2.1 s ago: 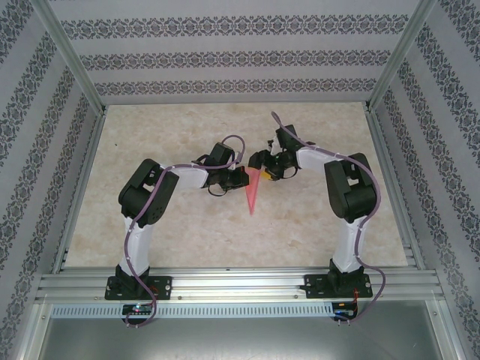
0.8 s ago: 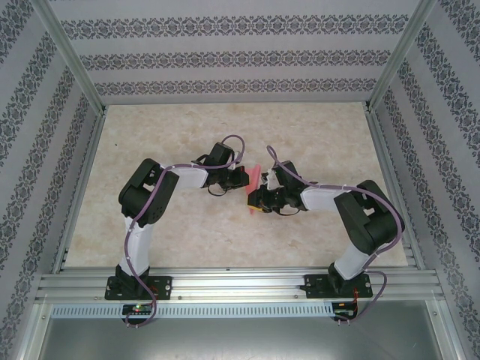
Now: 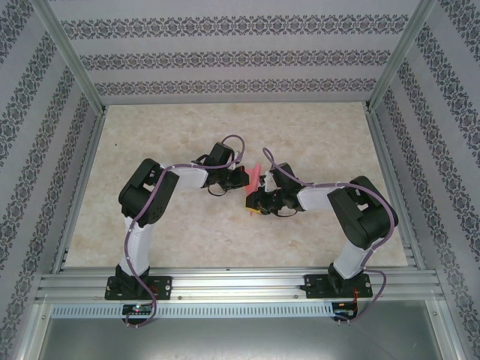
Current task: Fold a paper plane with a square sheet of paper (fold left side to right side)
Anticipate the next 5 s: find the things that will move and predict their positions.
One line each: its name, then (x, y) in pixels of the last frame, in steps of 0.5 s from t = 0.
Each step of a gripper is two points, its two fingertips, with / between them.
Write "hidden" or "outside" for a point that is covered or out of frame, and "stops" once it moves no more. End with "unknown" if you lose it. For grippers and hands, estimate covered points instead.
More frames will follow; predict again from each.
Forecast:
robot's left gripper: (248, 183)/(248, 183) (248, 183)/(248, 183) (248, 183)/(248, 183) (248, 183)/(248, 183) (248, 183)/(248, 183) (248, 183)/(248, 183) (248, 183)/(248, 183) (248, 183)/(248, 183) (245, 183)/(247, 183) (240, 187)/(243, 186) (255, 203)/(259, 203)
robot's right gripper: (244, 207)/(247, 209) (242, 207)/(246, 209) (243, 208)/(246, 210) (242, 210)/(246, 211) (242, 220)/(246, 221) (256, 190)/(259, 191) (251, 180)/(254, 181) stops

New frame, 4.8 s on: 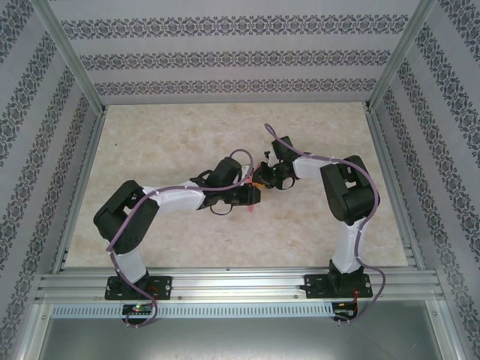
robot's left gripper: (256, 198)/(260, 198) (254, 206)/(257, 206) stops
robot's right gripper: (252, 183)/(255, 184) (252, 183)/(255, 184) (252, 181)/(255, 183) (252, 178)/(255, 179) (254, 165)/(257, 166) (262, 159)/(265, 161) (254, 188)/(254, 188) (250, 195)/(250, 196) (250, 196)/(250, 196) (253, 186)/(253, 187) (259, 161)/(260, 161)

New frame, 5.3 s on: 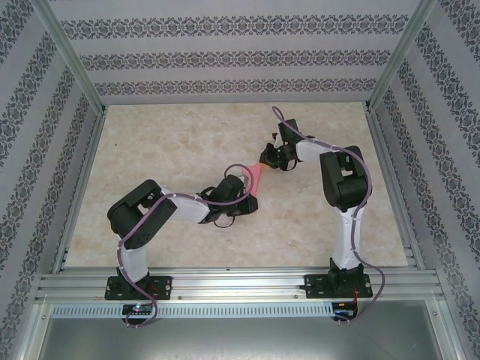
pink folded paper: (251, 184) (253, 191) (253, 193) (253, 194) (253, 194) (252, 195) (255, 195) (263, 194) (266, 197) (268, 197) (267, 167)
robot's left gripper: (253, 207)/(256, 207) (253, 215)/(261, 214) (207, 199)/(223, 197) (196, 206)/(213, 203) (178, 217)/(204, 211) (176, 217)/(201, 211) (175, 217)/(201, 211) (174, 217)/(200, 211) (176, 216)/(202, 210) (176, 216)/(202, 210) (173, 210)/(200, 205)
robot's right gripper: (261, 162)/(262, 162) (276, 155)/(282, 158) (251, 192)/(263, 193) (259, 198)/(271, 198) (239, 201)/(250, 198) (246, 208)/(256, 204) (251, 206)/(256, 204) (263, 203)/(263, 203) (267, 206)/(270, 205) (268, 207)/(272, 207) (269, 179)/(270, 179)

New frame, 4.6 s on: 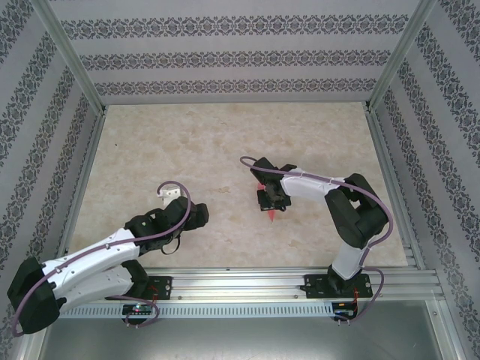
pink folded paper: (269, 196) (266, 159) (265, 153) stops
robot's left gripper: (175, 216)/(201, 210) (172, 211)/(199, 205) (171, 211)/(198, 206) (171, 211)/(198, 206) (171, 212)/(198, 207) (166, 206)/(194, 200) (130, 191)/(156, 178) (119, 188)/(147, 178) (134, 179)/(161, 176) (143, 167)/(168, 167) (144, 165)/(169, 165)
robot's right gripper: (269, 207)/(271, 206) (268, 171)/(268, 171) (265, 161)/(266, 161) (266, 168)/(268, 168) (266, 169)/(271, 169) (268, 156)/(280, 155) (309, 164)/(333, 167) (320, 167)/(347, 172) (322, 165)/(348, 170) (323, 159)/(349, 163) (320, 157)/(346, 161)

